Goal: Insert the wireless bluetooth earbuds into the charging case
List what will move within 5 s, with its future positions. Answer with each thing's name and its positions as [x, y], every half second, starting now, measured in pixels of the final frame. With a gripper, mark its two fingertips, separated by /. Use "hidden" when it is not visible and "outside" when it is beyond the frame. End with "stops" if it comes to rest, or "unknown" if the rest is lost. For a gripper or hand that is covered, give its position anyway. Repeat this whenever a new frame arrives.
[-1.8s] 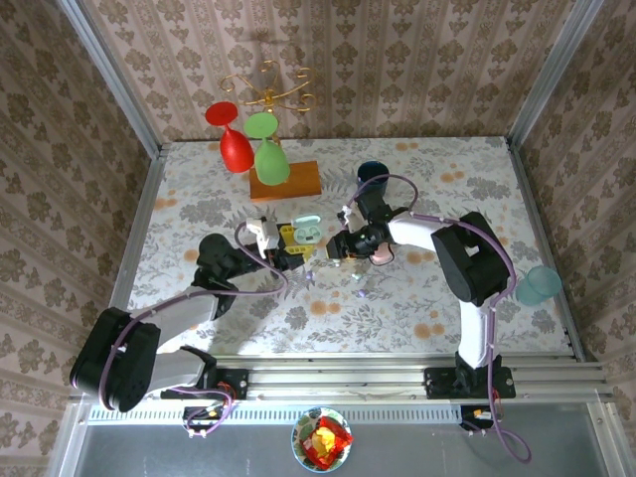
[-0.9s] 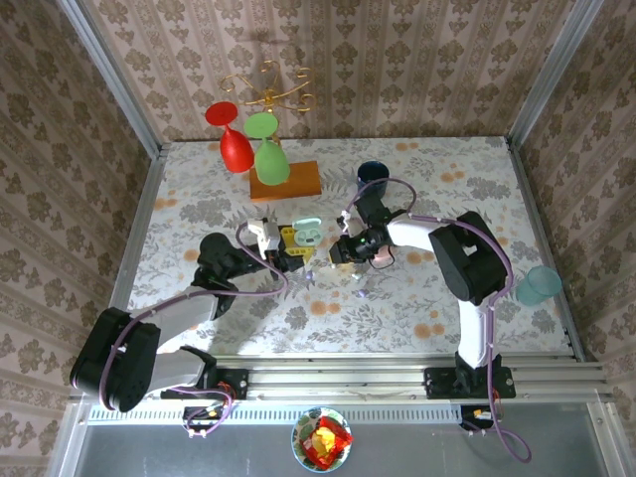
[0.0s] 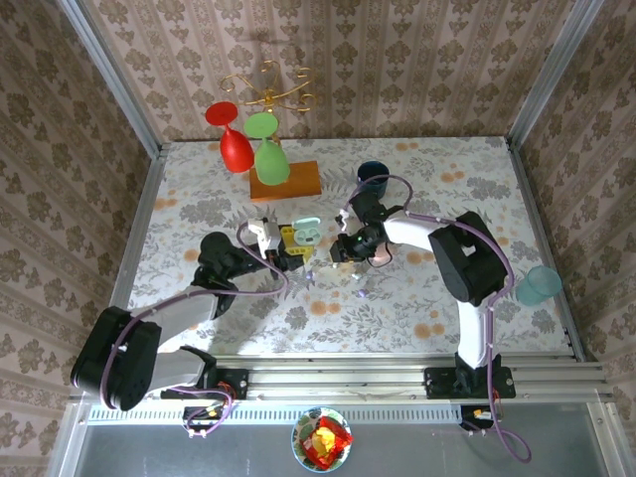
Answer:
mint green charging case: [306, 232] [304, 225] [306, 223] [307, 222] [306, 220] [301, 218] stops
mint green earbud: [335, 265] [340, 240] hidden hidden hidden hidden hidden hidden hidden hidden hidden
mint green earbud: [356, 276] [356, 276] [356, 276] [356, 276] [356, 276] [356, 276] [356, 276] [356, 276] [353, 276] [351, 276] [342, 264]
robot's left gripper: [308, 234]/[312, 246] [304, 228]/[310, 239] [305, 226]/[312, 236] [305, 224]/[312, 234] [306, 223]/[312, 233] [304, 222]/[311, 232] [297, 218]/[304, 229] [297, 219]/[304, 229] [297, 219]/[304, 229] [297, 219]/[304, 229] [300, 225]/[306, 236]
robot's right gripper: [333, 259]/[339, 259] [340, 232]/[346, 232] [324, 216]/[331, 214] [302, 220]/[308, 217] [298, 224]/[305, 221] [299, 224]/[312, 217] [360, 232]/[374, 233] [357, 267]/[366, 273] [353, 270]/[360, 275] [353, 271]/[358, 275] [357, 257]/[361, 258]

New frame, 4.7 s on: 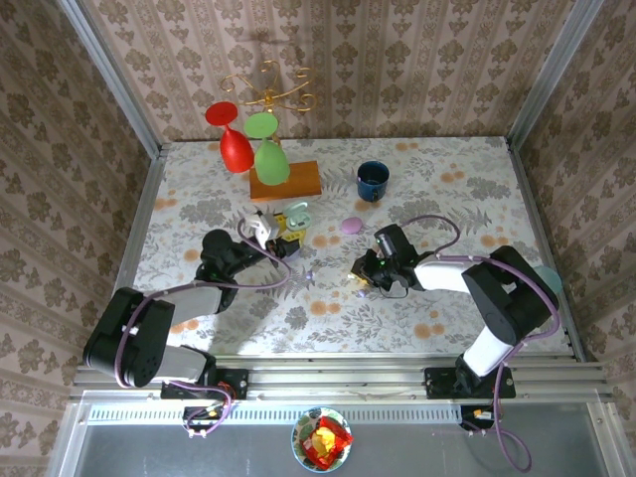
mint green charging case: [297, 216] [300, 221] [302, 226] [303, 229] [303, 229] [303, 230] [303, 231] [303, 230] [301, 230] [300, 231] [297, 226]
mint green earbud: [351, 276] [338, 257] [325, 238] [317, 231] [313, 233] hidden hidden hidden hidden hidden hidden
robot's left gripper: [297, 219]/[304, 229] [300, 226]/[307, 237] [301, 230]/[308, 242] [302, 231]/[308, 243] [302, 231]/[308, 243] [302, 233]/[308, 244] [302, 233]/[308, 244] [302, 233]/[308, 244] [302, 232]/[307, 242] [301, 232]/[306, 243] [298, 227]/[304, 237]
robot's right gripper: [353, 271]/[357, 274] [356, 247]/[360, 248] [337, 222]/[341, 220] [317, 225]/[321, 222] [315, 227]/[318, 223] [313, 229]/[317, 226] [311, 231]/[316, 226] [307, 233]/[315, 225] [301, 221]/[323, 206] [293, 212]/[316, 197] [297, 216]/[320, 203]

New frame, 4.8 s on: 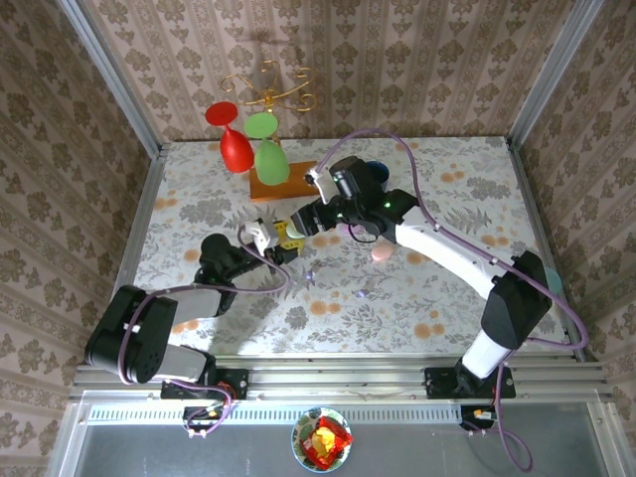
mint green charging case: [297, 230] [297, 220] [298, 216] [299, 214] [301, 213] [344, 216] [359, 233] [364, 241] stops
robot's left gripper: [298, 227]/[304, 238] [297, 219]/[303, 229] [298, 211]/[305, 221] [300, 210]/[306, 221] [297, 208]/[309, 226] [299, 220]/[318, 251] [301, 221]/[318, 251] [292, 221]/[310, 251] [281, 232]/[295, 262] [282, 242]/[292, 265] [284, 249]/[288, 259]
robot's right gripper: [296, 218]/[320, 202] [305, 206]/[323, 208] [301, 204]/[311, 213] [300, 206]/[305, 213] [306, 208]/[309, 212] [352, 209]/[356, 213] [362, 229]/[367, 233] [364, 233]/[378, 241] [366, 218]/[384, 226] stops

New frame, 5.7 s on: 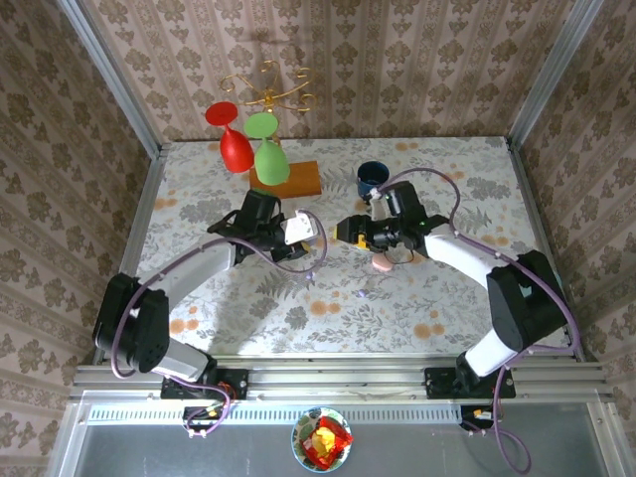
lavender charging case: [309, 238] [313, 240] [316, 241] [317, 231] [318, 213] [317, 203] [314, 206] [312, 208] [312, 211] [313, 217] [312, 223]
robot's left gripper: [303, 234]/[307, 246] [310, 238]/[313, 250] [310, 238]/[313, 251] [304, 223]/[316, 253] [299, 199]/[315, 234] [306, 199]/[314, 230] [311, 203]/[316, 225] [313, 205]/[316, 224] [314, 208]/[316, 221] [313, 221]/[315, 232] [313, 223]/[314, 235]
robot's right gripper: [335, 235]/[351, 241] [315, 238]/[327, 244] [314, 239]/[319, 242] [324, 229]/[327, 231] [330, 209]/[331, 213] [324, 202]/[322, 207] [321, 205]/[320, 210] [321, 206]/[320, 211] [321, 205]/[320, 213] [325, 217]/[341, 208] [319, 231]/[341, 205]

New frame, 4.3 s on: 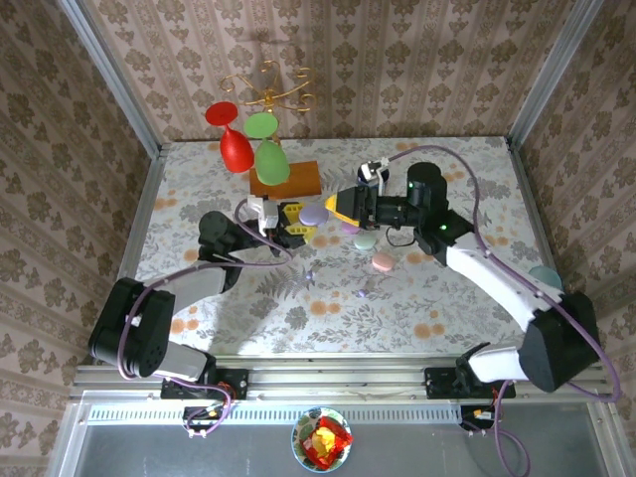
lavender charging case: [313, 215] [312, 221] [312, 225] [311, 223] [310, 225] [297, 218] [290, 214] [283, 211] [279, 209] stops
robot's left gripper: [314, 213]/[316, 226] [313, 223]/[314, 235] [313, 224]/[314, 236] [312, 223]/[314, 235] [312, 227]/[313, 239] [298, 220]/[301, 232] [283, 213]/[288, 224] [280, 212]/[285, 223] stops
robot's right gripper: [326, 204]/[333, 212] [319, 238]/[339, 214] [318, 230]/[339, 204] [314, 231]/[336, 205] [319, 213]/[344, 195] [338, 230]/[363, 212] [331, 265]/[354, 260] [295, 266]/[314, 262] [297, 276]/[314, 272] [302, 282]/[318, 280] [296, 265]/[310, 261]

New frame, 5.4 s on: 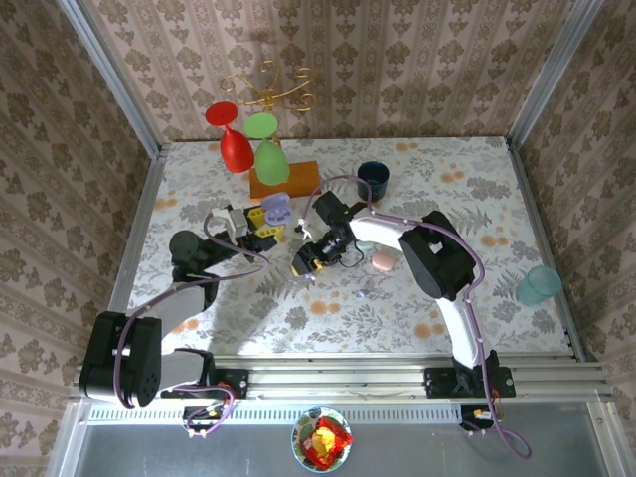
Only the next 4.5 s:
lavender charging case: [277, 210] [275, 208] [256, 198] [234, 187] [228, 185] [228, 185] [235, 188] [269, 202] [300, 214] [309, 215]
lavender earbud: [309, 276] [310, 282] [311, 287] hidden hidden hidden hidden hidden [308, 219] [299, 218]
robot's left gripper: [278, 213]/[283, 224] [277, 212]/[283, 224] [258, 201]/[266, 210] [230, 191]/[239, 197] [230, 190]/[238, 197] [230, 190]/[238, 197] [230, 191]/[239, 197] [273, 206]/[281, 215] [301, 217]/[307, 227] [308, 218]/[314, 229]
robot's right gripper: [296, 274]/[308, 270] [302, 280]/[312, 276] [309, 272]/[321, 265] [306, 288]/[314, 274] [312, 291]/[316, 281] [311, 291]/[314, 283] [313, 287]/[316, 283] [328, 233]/[332, 232] [312, 215]/[315, 214] [301, 216]/[304, 216]

